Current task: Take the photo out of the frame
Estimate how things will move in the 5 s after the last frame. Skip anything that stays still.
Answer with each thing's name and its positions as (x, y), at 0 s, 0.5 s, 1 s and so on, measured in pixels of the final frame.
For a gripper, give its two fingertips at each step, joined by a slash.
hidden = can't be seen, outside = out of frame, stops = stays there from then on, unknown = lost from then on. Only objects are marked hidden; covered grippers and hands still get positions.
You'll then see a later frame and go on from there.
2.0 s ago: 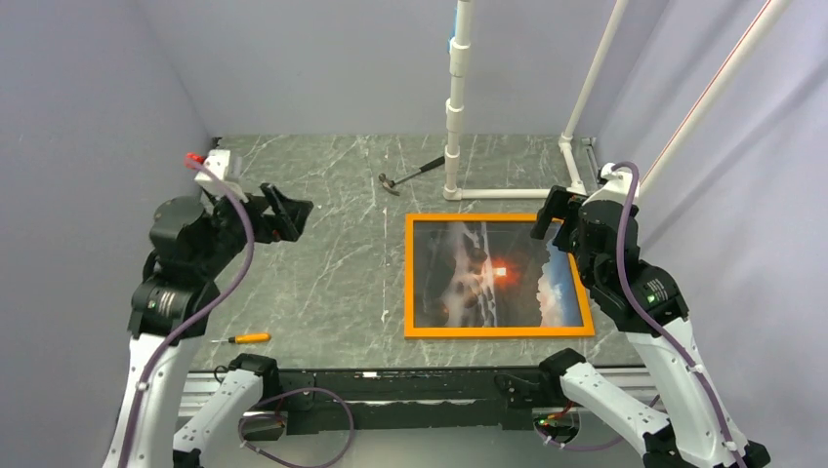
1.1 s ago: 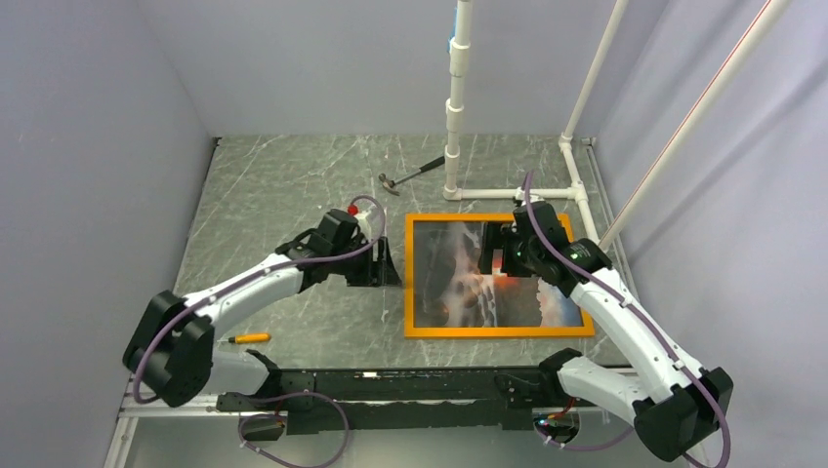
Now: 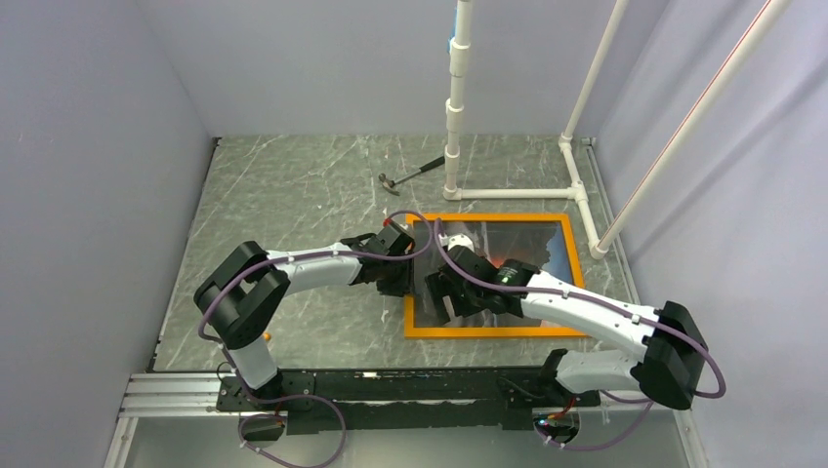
orange wooden picture frame: (493, 274) (490, 274) (478, 273) (472, 276) (471, 275) (475, 269) (477, 264) (478, 262) (479, 261) (486, 258) (492, 256)
robot's left gripper: (403, 294)/(414, 294) (404, 293)/(410, 293) (389, 290)/(396, 290) (377, 291)/(384, 291) (380, 285)/(380, 285) (349, 288)/(375, 278) (377, 292)/(393, 276) (407, 278)/(412, 260) (399, 280)/(410, 263) (346, 268)/(373, 268) (356, 256)/(374, 297)
robot's right gripper: (439, 313)/(472, 300) (428, 331)/(459, 311) (409, 347)/(434, 317) (412, 340)/(431, 315) (418, 333)/(428, 316) (423, 326)/(428, 316) (424, 317)/(431, 307) (426, 314)/(433, 304) (429, 311)/(437, 301) (438, 304)/(445, 293) (443, 300)/(449, 288)

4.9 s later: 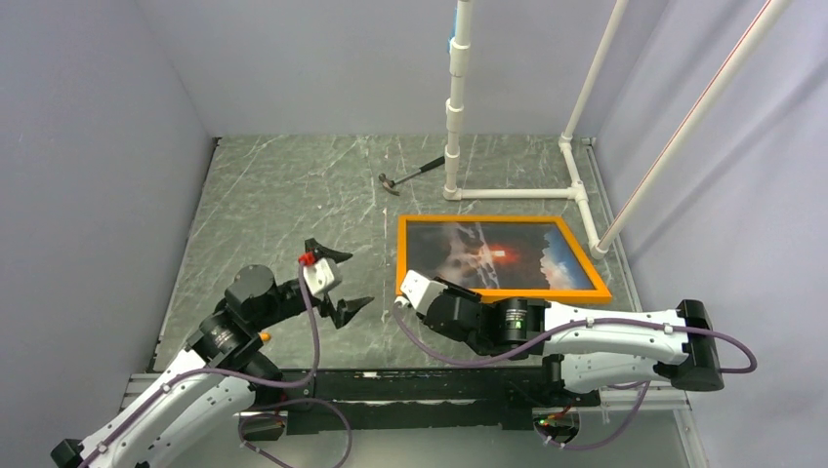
orange wooden picture frame: (492, 256) (495, 253) (496, 253) (497, 252) (494, 253) (494, 262) (495, 257) (495, 251) (494, 243) (491, 236) (484, 239)
robot's left gripper: (353, 256)/(373, 294) (385, 270)/(390, 310) (406, 267)/(408, 302) (415, 274)/(416, 287) (409, 268)/(410, 277) (408, 266)/(409, 276) (407, 252)/(408, 263) (402, 235)/(403, 245) (402, 223)/(403, 232) (400, 208)/(401, 215) (395, 221)/(397, 223)
robot's right gripper: (443, 300)/(449, 288) (445, 297)/(452, 286) (445, 298)/(451, 286) (445, 294)/(452, 282) (439, 284)/(453, 264) (452, 242)/(485, 217) (466, 234)/(503, 212) (464, 239)/(501, 217) (466, 239)/(504, 217) (467, 239)/(508, 217) (461, 240)/(505, 218)

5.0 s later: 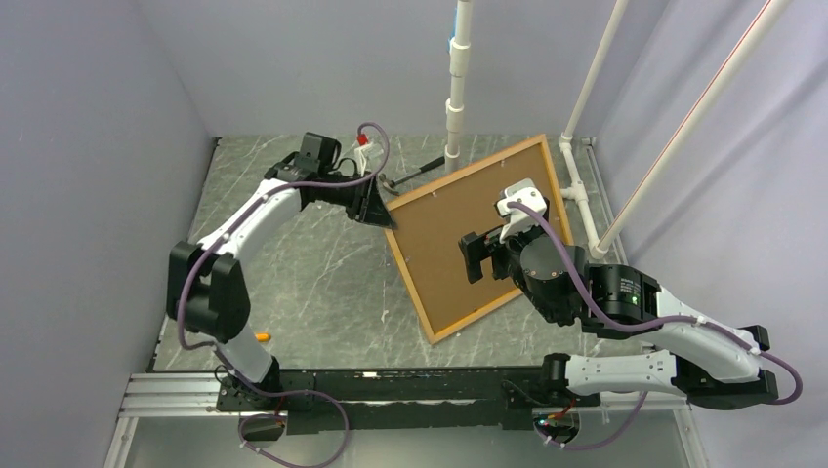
orange wooden picture frame: (484, 239) (483, 247) (481, 255) (481, 255) (480, 257) (480, 266) (483, 271) (488, 273) (481, 268) (469, 263) (469, 267)
robot's left gripper: (394, 224)/(397, 226) (387, 239)/(391, 239) (384, 248)/(389, 248) (383, 249)/(389, 249) (381, 251)/(388, 251) (383, 254)/(391, 253) (392, 248)/(400, 247) (405, 237)/(414, 235) (404, 228)/(420, 225) (383, 213)/(410, 213) (357, 193)/(388, 195)
robot's right gripper: (461, 240)/(505, 218) (458, 245)/(502, 223) (427, 286)/(457, 270) (421, 327)/(441, 318) (427, 335)/(428, 334) (418, 339)/(420, 338) (412, 333)/(414, 332) (407, 321)/(409, 320) (400, 310)/(402, 309) (384, 300)/(386, 299) (382, 307)/(392, 305)

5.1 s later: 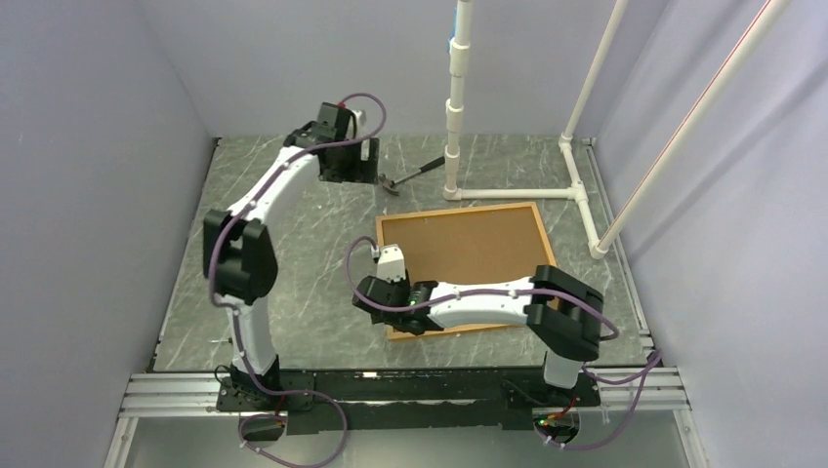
orange-handled screwdriver: (243, 339) (243, 339) (243, 339) (243, 339) (243, 339) (243, 338) (243, 337) (263, 309) (347, 269) (392, 255) (403, 259)
robot's left gripper: (345, 181)/(378, 183) (324, 233)/(357, 233) (291, 256)/(327, 247) (270, 278)/(304, 258) (246, 331)/(266, 296) (248, 352)/(255, 319) (250, 344)/(252, 336) (265, 314)/(265, 314) (356, 261)/(356, 261) (406, 271)/(406, 271) (396, 271)/(397, 265)
robot's right gripper: (376, 306)/(394, 302) (436, 272)/(460, 272) (497, 306)/(498, 306) (499, 319)/(499, 319) (478, 300)/(492, 304) (475, 296)/(490, 299) (477, 295)/(491, 298) (476, 295)/(490, 297) (425, 297)/(443, 293) (389, 292)/(398, 289) (397, 291)/(401, 289)

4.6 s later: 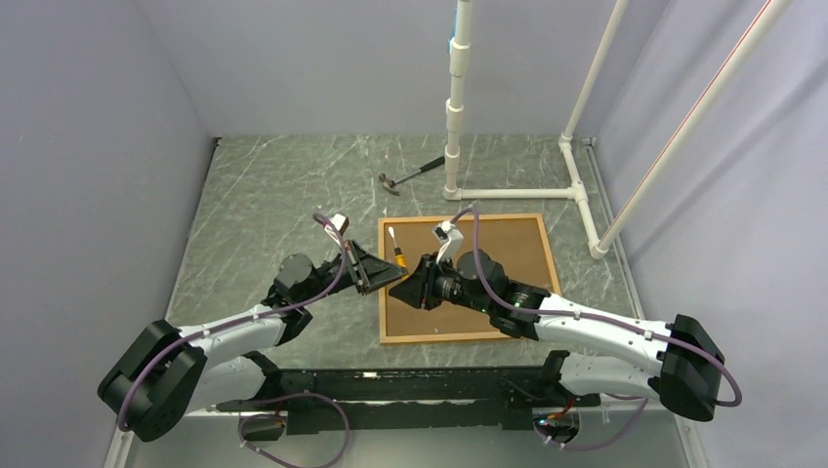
orange-handled screwdriver: (399, 253) (405, 261) (398, 269) (391, 278) (392, 282) (409, 278) (405, 281) (402, 284) (400, 281) (415, 270) (436, 256)
robot's left gripper: (407, 270)/(407, 270) (386, 267)/(387, 260) (389, 264)/(390, 261) (391, 260)/(391, 260) (388, 261)/(388, 261) (373, 270)/(376, 266) (368, 309)/(378, 305) (375, 312)/(386, 309) stops
robot's right gripper: (391, 290)/(395, 289) (400, 296)/(405, 294) (394, 309)/(398, 306) (388, 309)/(401, 302) (385, 290)/(392, 289) (404, 290)/(407, 290) (402, 288)/(406, 288) (400, 295)/(404, 295) (396, 290)/(400, 290) (395, 284)/(399, 285) (408, 273)/(412, 272)

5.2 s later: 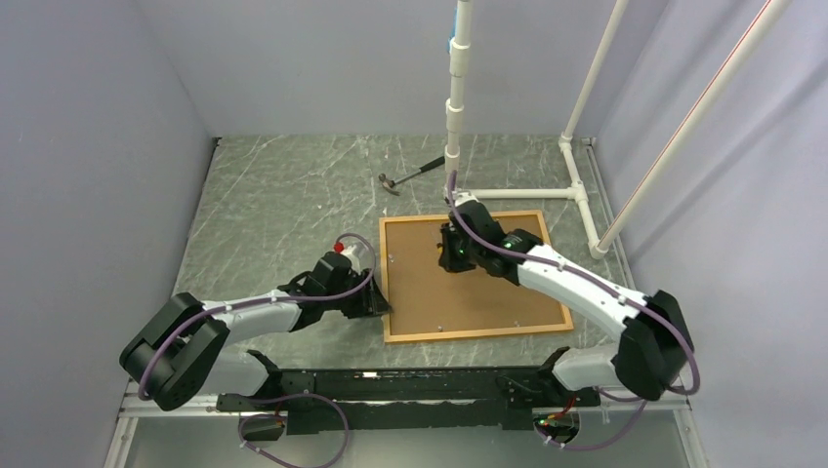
orange wooden picture frame: (470, 274) (470, 274) (470, 274) (466, 274) (454, 275) (422, 277) (419, 278) (419, 278) (417, 277) (406, 285) (400, 291)
orange-handled screwdriver: (446, 249) (467, 259) (468, 270) (467, 279) (462, 277) (453, 285) (441, 297) (435, 302) (427, 307) (390, 308) (365, 313)
robot's left gripper: (378, 310)/(390, 308) (379, 308)/(392, 306) (371, 275)/(389, 274) (380, 303)/(393, 303) (367, 290)/(372, 290) (314, 279)/(329, 276) (320, 309)/(330, 294) (334, 331)/(341, 313) (335, 322)/(339, 313) (309, 297)/(309, 296) (305, 285)/(306, 285)
robot's right gripper: (442, 262)/(446, 261) (459, 271)/(462, 270) (465, 279)/(468, 278) (466, 289)/(470, 288) (463, 289)/(467, 288) (454, 299)/(457, 297) (441, 308)/(444, 306) (437, 311)/(441, 310) (429, 314)/(433, 312) (399, 321)/(402, 319) (364, 321)/(367, 319)

